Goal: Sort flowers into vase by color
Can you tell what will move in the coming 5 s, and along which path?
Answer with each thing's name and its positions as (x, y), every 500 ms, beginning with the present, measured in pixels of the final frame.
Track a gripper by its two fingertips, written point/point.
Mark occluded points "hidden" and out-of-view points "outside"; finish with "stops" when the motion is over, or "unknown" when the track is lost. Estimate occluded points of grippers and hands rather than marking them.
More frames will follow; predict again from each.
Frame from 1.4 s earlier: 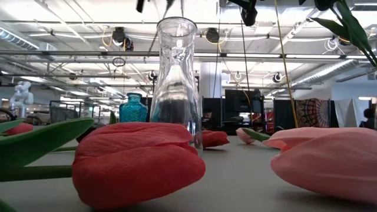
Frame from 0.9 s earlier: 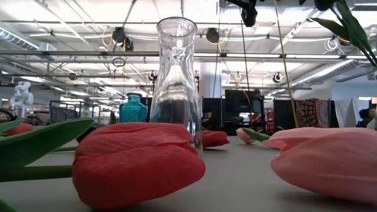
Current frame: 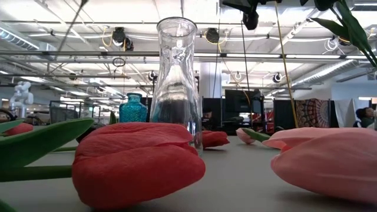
pink tulip: (77, 13) (99, 21) (120, 30) (138, 39) (142, 47) (143, 49) (145, 57) (146, 67) stops
robot's left gripper: outside (116, 8)/(116, 8) (134, 17)/(134, 17) (140, 24)/(140, 24) (145, 33)/(145, 33) (145, 34)/(145, 34) (143, 35)/(147, 33) (140, 34)/(144, 31) (130, 19)/(134, 16) (131, 8)/(134, 4) (135, 6)/(137, 1)
robot's right gripper: outside/(222, 1) outside/(221, 4) outside/(221, 4) outside/(222, 5) outside/(222, 6) outside/(222, 6) outside/(222, 6) outside/(222, 6) outside/(222, 6) outside outside

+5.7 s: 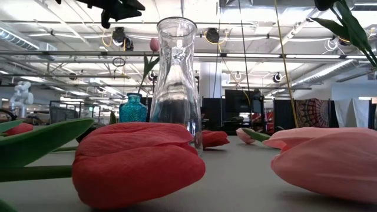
robot's right gripper: outside outside outside outside outside/(269, 10) (252, 48)/(272, 56) (241, 68)/(258, 73) (239, 77)/(254, 81) (240, 87)/(253, 91) (253, 109)/(264, 114) (244, 112)/(257, 119)

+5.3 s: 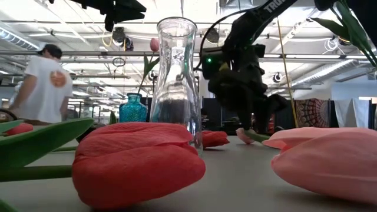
pink tulip: (258, 138) (254, 140) (255, 140) (255, 140) (256, 137) (253, 135) (242, 127) (230, 119) (208, 78) (186, 34) (171, 11)
robot's left gripper: (144, 19)/(145, 13) (144, 19)/(145, 13) (144, 18)/(145, 13) (144, 18)/(145, 12) (144, 17)/(146, 11) (144, 17)/(146, 12) (144, 17)/(146, 12) (144, 17)/(146, 11) (144, 17)/(146, 11) (145, 14)/(146, 7) outside
robot's right gripper: (247, 129)/(261, 134) (239, 137)/(254, 142) (241, 140)/(255, 143) (245, 141)/(256, 143) (250, 142)/(251, 142) (249, 142)/(250, 142) (241, 140)/(241, 140) (209, 116)/(209, 116) (189, 68)/(189, 68) (178, 13)/(178, 13) outside

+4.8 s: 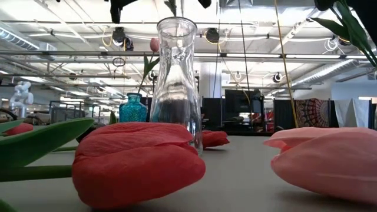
pink tulip: (174, 12) (167, 9) (164, 8) (163, 8) (163, 8) (163, 8) (155, 8) (149, 9) (144, 17) (140, 26) (136, 33)
robot's left gripper: outside (156, 1)/outside outside outside outside outside outside outside outside (130, 10)/(130, 10) (140, 20)/(140, 20)

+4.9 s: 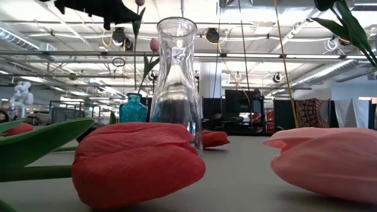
pink tulip: (136, 33) (137, 35) (137, 38) (137, 44) (137, 44) (140, 48) (149, 68) stops
robot's left gripper: (138, 19)/(138, 19) (142, 23)/(142, 23) (140, 24)/(140, 24) (139, 31)/(139, 31) (139, 31)/(139, 31) (140, 30)/(141, 29) (140, 31)/(143, 27) (130, 20)/(132, 14) (106, 31)/(109, 25) (83, 50)/(89, 42) (72, 43)/(79, 33)

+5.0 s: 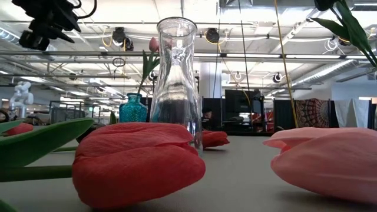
red tulip: (8, 129) (8, 129) (8, 129) (8, 129) (8, 129) (8, 129) (8, 129) (8, 130) (8, 130) (10, 129) (21, 123)
robot's left gripper: (72, 43)/(79, 33) (50, 35)/(60, 25) (101, 23)/(108, 12) (108, 41)/(121, 31) (30, 57)/(48, 54) outside/(8, 71) outside outside outside outside (6, 126)/(6, 126)

